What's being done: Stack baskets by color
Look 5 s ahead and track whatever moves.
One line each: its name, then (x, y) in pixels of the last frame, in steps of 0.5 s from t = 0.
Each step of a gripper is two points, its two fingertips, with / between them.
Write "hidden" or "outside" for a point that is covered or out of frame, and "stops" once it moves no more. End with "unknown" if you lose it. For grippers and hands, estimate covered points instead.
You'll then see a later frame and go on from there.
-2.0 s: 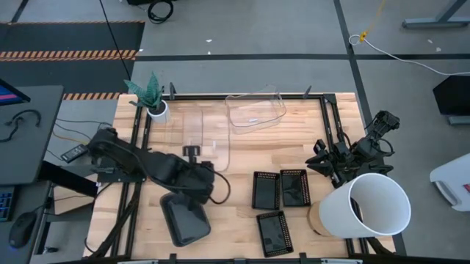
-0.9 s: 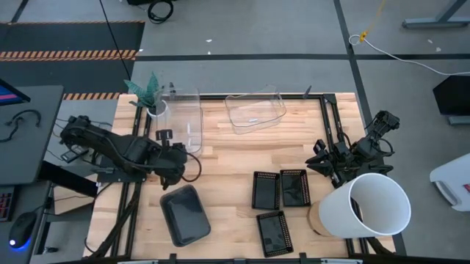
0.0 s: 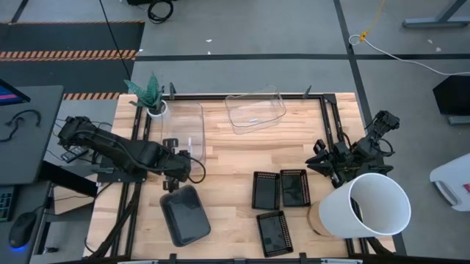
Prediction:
robot's left gripper: (181, 164)/(181, 164) (183, 163)/(183, 166) (186, 153)/(188, 163) (194, 158)/(195, 164) (194, 165)/(194, 170) (188, 172)/(188, 174) (182, 172)/(182, 173) (179, 165)/(179, 167) stops
robot's right gripper: (308, 165)/(306, 162) (308, 165)/(306, 162) (308, 165)/(306, 162) (308, 165)/(306, 162) (308, 165)/(306, 162) (308, 165)/(306, 161) (310, 163)/(308, 160) (305, 146)/(304, 143) (299, 141)/(299, 138) (287, 138)/(288, 135) (277, 135)/(277, 132)

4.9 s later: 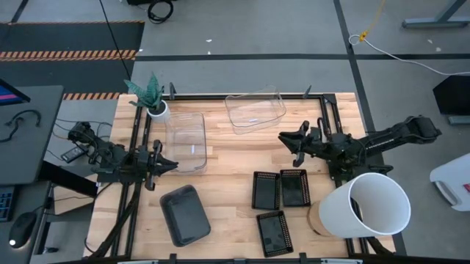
clear plastic basket: (255, 111) (255, 111) (255, 111) (255, 111) (255, 111) (255, 111) (255, 111) (255, 111) (254, 112) (253, 114) (245, 115)
robot's right gripper: (278, 136)/(279, 133) (271, 131)/(272, 128) (254, 128)/(255, 125) (233, 130)/(235, 127) (225, 121)/(229, 117) (222, 111)/(229, 105) (224, 113)/(231, 107) (226, 120)/(232, 114) (228, 120)/(231, 118) (228, 124)/(229, 124) (223, 132)/(223, 132)

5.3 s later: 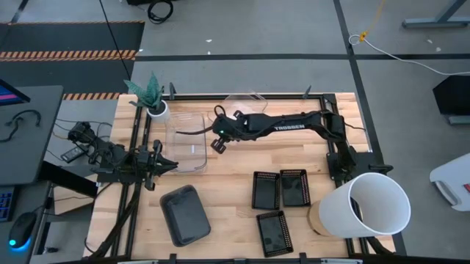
clear plastic basket: (186, 142) (186, 142) (186, 142) (186, 142) (186, 142) (186, 142) (186, 142) (188, 142) (196, 140) (203, 139) (208, 138)
clear plastic basket: (186, 144) (186, 144) (186, 144) (186, 144) (186, 144) (186, 144) (186, 144) (188, 143) (196, 142) (203, 140) (208, 140)
clear plastic basket: (239, 115) (234, 107) (214, 107) (195, 121) (189, 125) (189, 125) (189, 128) (189, 134) (196, 134) (203, 135) (208, 136)
robot's left gripper: (178, 164)/(177, 166) (178, 164)/(177, 166) (178, 165)/(177, 166) (178, 164)/(177, 166) (178, 164)/(177, 166) (177, 167)/(177, 169) (167, 193)/(166, 194) stops
robot's right gripper: (220, 132)/(220, 132) (215, 130)/(216, 130) (202, 138)/(202, 138) (190, 154)/(190, 154) (186, 154)/(186, 154) (187, 157)/(187, 157) (185, 159)/(185, 159) (188, 163)/(188, 163) (199, 164)/(199, 164) (210, 165)/(210, 165) (211, 166)/(211, 163)

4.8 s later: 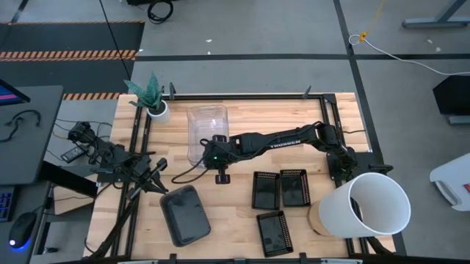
robot's right gripper: (211, 166)/(211, 165) (209, 166)/(209, 159) (215, 173)/(214, 165) (232, 186)/(232, 179) (247, 182)/(247, 175) (260, 183)/(260, 177) (256, 183)/(256, 174) (262, 177)/(263, 166) (260, 175)/(261, 166) (262, 176)/(263, 171) (258, 170)/(258, 170)

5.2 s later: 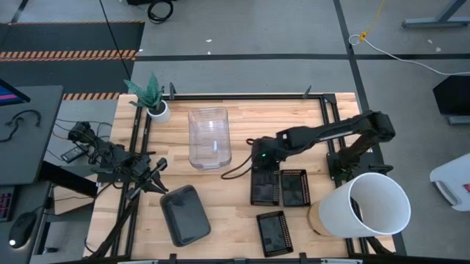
small black mesh basket: (265, 186) (289, 188) (292, 188) (292, 186) stops
robot's right gripper: (259, 169)/(259, 168) (281, 171)/(281, 171) (286, 173)/(286, 173) (285, 174)/(285, 169) (280, 170)/(280, 161) (260, 176)/(261, 167) (255, 200)/(255, 190) (248, 214)/(248, 204) (255, 219)/(254, 207) (265, 221)/(264, 210) (266, 218)/(266, 216)

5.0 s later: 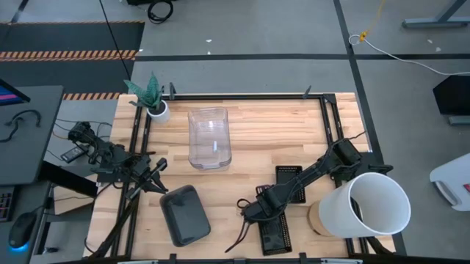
small black mesh basket: (274, 232) (282, 208) (291, 184) (292, 181) (291, 185) stops
robot's right gripper: (266, 218)/(266, 216) (267, 204)/(267, 204) (286, 165)/(286, 164) (285, 171)/(285, 170) (283, 175)/(283, 170) (281, 169)/(281, 161) (275, 164)/(275, 156) (276, 154)/(276, 146) (286, 146)/(286, 139) (289, 147)/(289, 140) (295, 135)/(297, 129)

